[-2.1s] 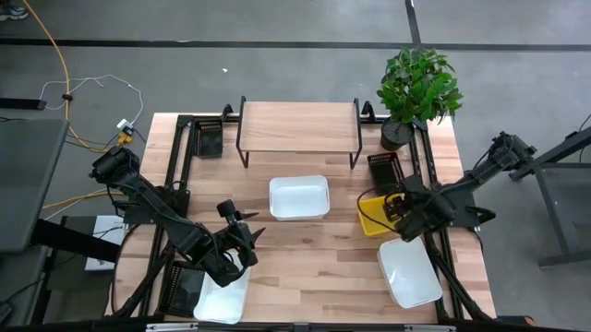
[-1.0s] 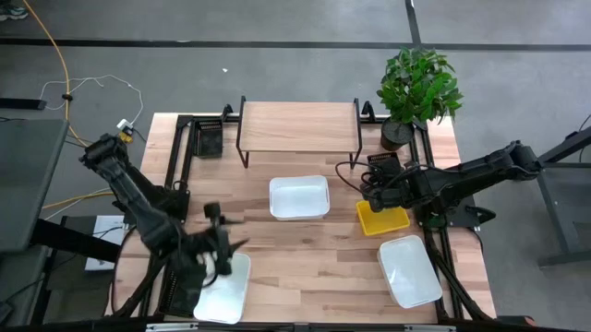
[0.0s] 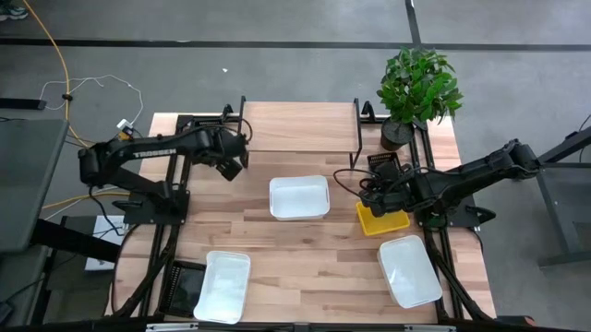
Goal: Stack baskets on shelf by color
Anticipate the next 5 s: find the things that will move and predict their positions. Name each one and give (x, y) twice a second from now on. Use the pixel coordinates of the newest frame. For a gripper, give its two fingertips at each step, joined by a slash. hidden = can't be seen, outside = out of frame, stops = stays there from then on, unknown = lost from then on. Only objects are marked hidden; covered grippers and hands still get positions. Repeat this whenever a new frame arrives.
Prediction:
black mesh basket: (209, 137) (209, 137) (209, 137) (209, 137) (209, 137) (209, 137) (208, 137) (206, 137) (204, 147) (197, 213) (189, 266)
robot's left gripper: (212, 151)/(222, 160) (214, 153)/(221, 163) (210, 149)/(216, 158) (215, 148)/(220, 157) (211, 147)/(217, 154) (214, 151)/(216, 154) (216, 152)/(216, 152) (218, 149)/(218, 149) (225, 152)/(225, 152) (211, 229)/(211, 229) (182, 290)/(182, 290)

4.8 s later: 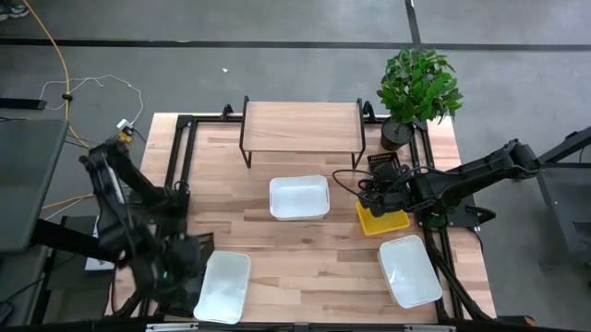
black mesh basket: (193, 255) (183, 279) (182, 277) (187, 270) (195, 261) (198, 257) stops
black mesh basket: (184, 289) (184, 289) (184, 287) (188, 278) (195, 265) (198, 259) stops
robot's left gripper: (191, 265)/(191, 265) (175, 300)/(175, 300) (183, 296)/(183, 296) (194, 286)/(194, 286) (201, 276)/(201, 277) (204, 263)/(202, 272) (197, 264)/(195, 278) (232, 249)/(232, 262) (253, 223)/(253, 233) (253, 197)/(253, 205) (251, 193)/(252, 200)

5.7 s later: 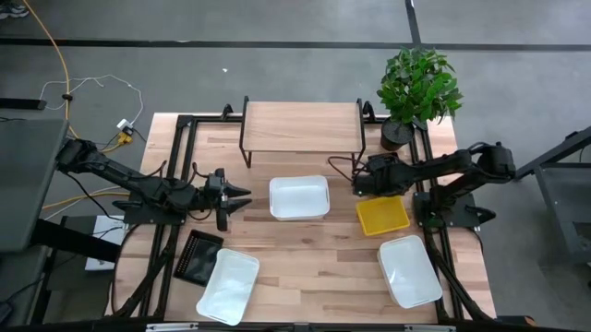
black mesh basket: (385, 172) (367, 186) (349, 200) (331, 213) (321, 235) (310, 256) (303, 267) (302, 269) (301, 264) (279, 247) (233, 250)
robot's left gripper: (251, 193)/(252, 200) (251, 193)/(252, 200) (251, 193)/(252, 200) (256, 212)/(255, 219) (269, 243)/(266, 252) (289, 257)/(284, 268) (289, 260)/(283, 273) (287, 267)/(282, 274) (283, 272)/(283, 272) (270, 260)/(270, 260) (217, 262)/(217, 262)
robot's right gripper: (371, 178)/(381, 174) (380, 176)/(380, 175) (371, 177)/(371, 177) (330, 229)/(330, 228) (312, 264)/(312, 264) (316, 279)/(316, 279) (315, 279)/(315, 279) (314, 282)/(314, 282) (313, 281)/(311, 272) (326, 272)/(322, 252) (328, 267)/(326, 247)

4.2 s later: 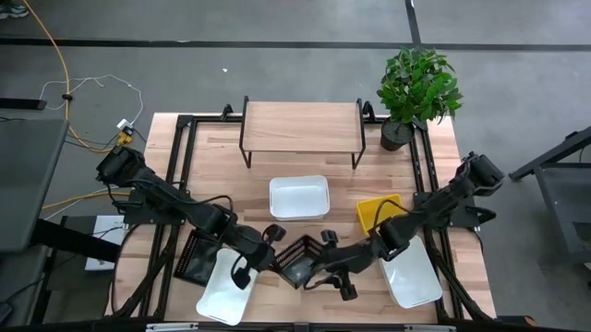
black mesh basket: (199, 257) (199, 257) (199, 257) (199, 257) (199, 254) (199, 251) (199, 247) stops
black mesh basket: (199, 258) (199, 258) (199, 258) (199, 258) (199, 255) (199, 252) (199, 248) stops
black mesh basket: (300, 261) (265, 238) (211, 257) (198, 256) (196, 252) (198, 249) stops
robot's left gripper: (282, 271)/(282, 271) (249, 253)/(249, 253) (200, 274)/(200, 274) (180, 273)/(180, 273) (187, 270)/(187, 270) (189, 264)/(189, 264) (192, 258)/(191, 266) (202, 259)/(202, 273) (218, 280)/(222, 292) (207, 280)/(212, 289) (204, 280)/(210, 288)
robot's right gripper: (316, 284)/(311, 268) (328, 268)/(325, 248) stops

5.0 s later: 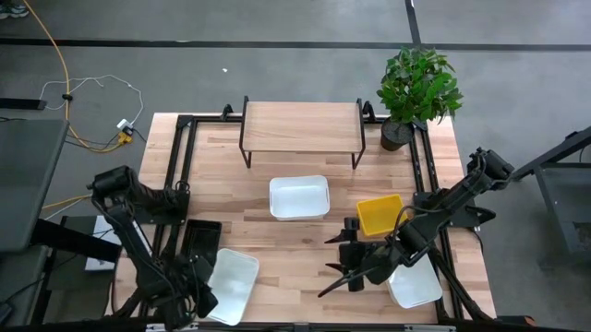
white plastic basket: (228, 287) (228, 296) (241, 305) (265, 264) (289, 222) (304, 198) stops
robot's left gripper: (204, 280)/(210, 288) (209, 289)/(210, 291) (227, 280)/(227, 280) (261, 186)/(261, 186) (299, 167)/(299, 167) (296, 176)/(296, 176) (298, 180)/(298, 181) (295, 176)/(295, 187) (290, 190)/(290, 202) (260, 202)/(260, 215) (253, 210)/(252, 223)
robot's right gripper: (326, 264)/(325, 244) (326, 264)/(325, 244) (324, 261)/(324, 242) (329, 267)/(329, 246) (343, 263)/(344, 243) (344, 262)/(346, 242) (343, 260)/(345, 240) (341, 255)/(344, 235) (333, 231)/(339, 213) (306, 230)/(310, 212) (305, 231)/(307, 215)

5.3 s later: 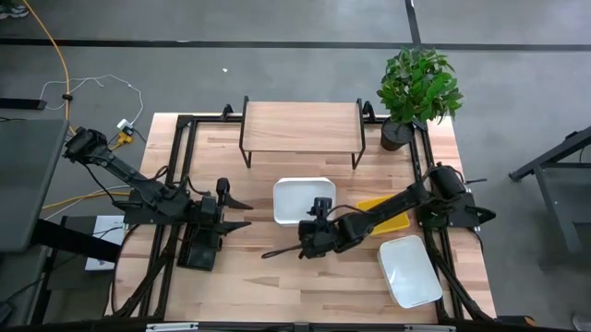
white plastic basket: (410, 271) (410, 271) (410, 271) (410, 271) (410, 271) (410, 271) (409, 272) (403, 273) (397, 275) (392, 273) (392, 261)
robot's right gripper: (305, 228)/(307, 213) (303, 220)/(303, 219) (299, 228)/(299, 228) (301, 226)/(301, 226) (313, 232)/(314, 218) (370, 271)/(377, 254) (385, 284)/(394, 270) (373, 277)/(383, 264) (361, 279)/(373, 268) (367, 275)/(374, 268) (362, 291)/(363, 291)

